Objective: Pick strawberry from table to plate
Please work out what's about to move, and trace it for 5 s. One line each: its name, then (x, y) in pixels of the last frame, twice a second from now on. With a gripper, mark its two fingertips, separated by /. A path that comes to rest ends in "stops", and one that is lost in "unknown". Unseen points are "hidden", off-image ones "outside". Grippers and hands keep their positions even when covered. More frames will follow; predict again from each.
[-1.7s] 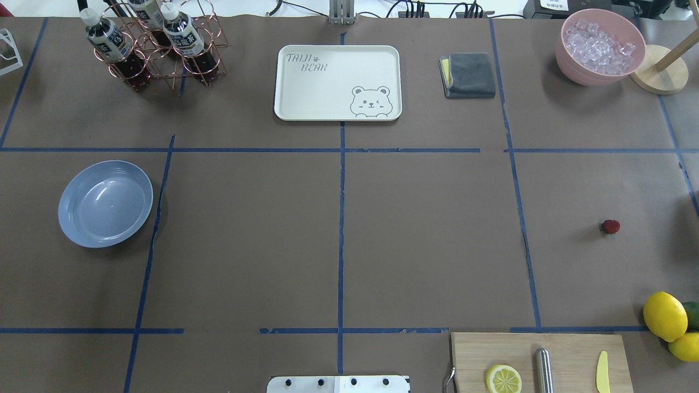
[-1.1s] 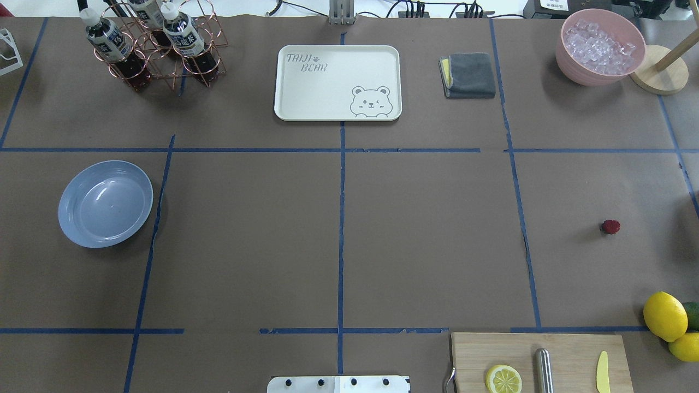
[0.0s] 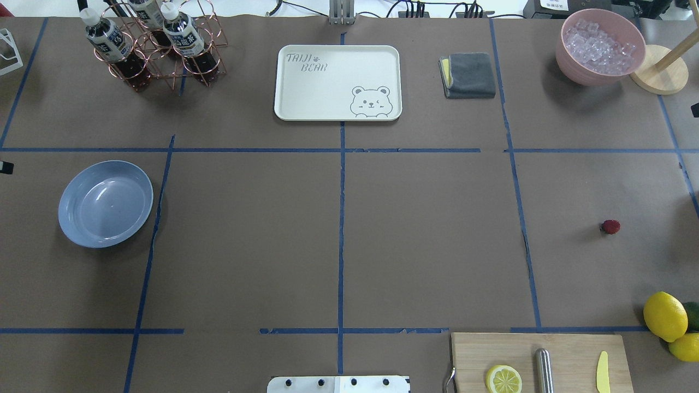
blue plate: (106, 203) (106, 203) (106, 204) (115, 205) (176, 194) (237, 183) (297, 174) (337, 213) (344, 225) stops
robot's left gripper: outside/(12, 170) (35, 199)/(69, 198) (51, 207)/(76, 206) (65, 208)/(67, 208) (73, 191)/(76, 191) (150, 147)/(152, 147) (248, 190)/(250, 189) (294, 230)/(296, 229) (283, 227)/(307, 216) (250, 189)/(290, 172) (244, 182)/(285, 165)
robot's right gripper: (693, 113)/outside (657, 117)/(696, 120) (653, 119)/(692, 122) (653, 119)/(692, 122) (657, 133)/(697, 135) (639, 161)/(678, 160) (617, 184)/(655, 183) (613, 194)/(652, 192) (607, 200)/(645, 198) (589, 220)/(628, 217) (593, 228)/(632, 225)

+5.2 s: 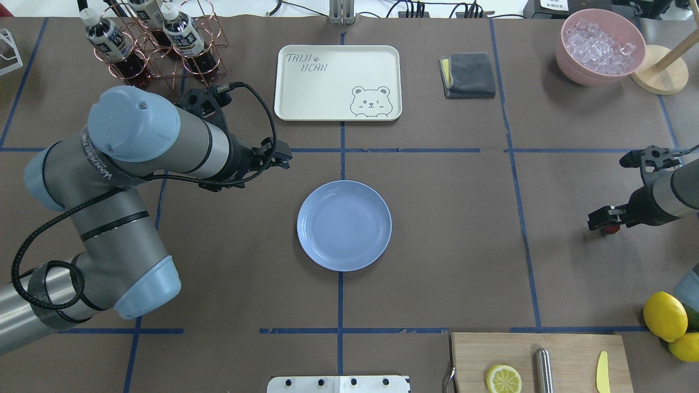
red strawberry: (611, 227) (611, 227) (611, 227) (611, 227) (610, 227) (583, 208) (490, 181) (398, 194) (360, 209) (352, 217) (346, 223)
robot's left gripper: (244, 182)/(285, 165) (244, 182)/(285, 165) (244, 182)/(285, 165) (245, 181)/(286, 164) (246, 181)/(287, 164) (225, 157)/(267, 140) (163, 138)/(210, 132) (86, 130)/(134, 140) (13, 117)/(62, 134) outside/(45, 133) outside/(45, 133)
robot's right gripper: (590, 226)/(626, 223) (586, 222)/(617, 220) (591, 223)/(617, 221) (596, 226)/(622, 224) (601, 226)/(614, 225) (577, 210)/(590, 208) (481, 172)/(495, 172) (380, 193)/(395, 194) (337, 215)/(352, 215) (334, 219)/(349, 219) (338, 222)/(353, 222)

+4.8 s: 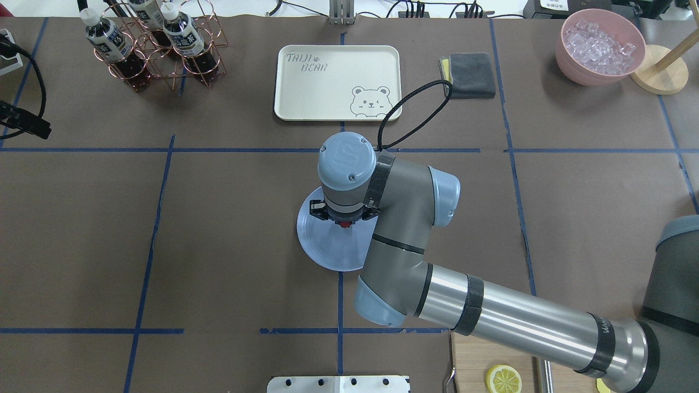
robot's left gripper: outside/(45, 133) outside/(45, 132) outside/(40, 129) outside outside outside outside outside outside outside outside
robot's right gripper: (338, 220)/(352, 220) (326, 222)/(357, 222) (330, 202)/(372, 203) (405, 168)/(451, 167) (539, 135)/(583, 128) (697, 154)/outside outside outside outside outside outside

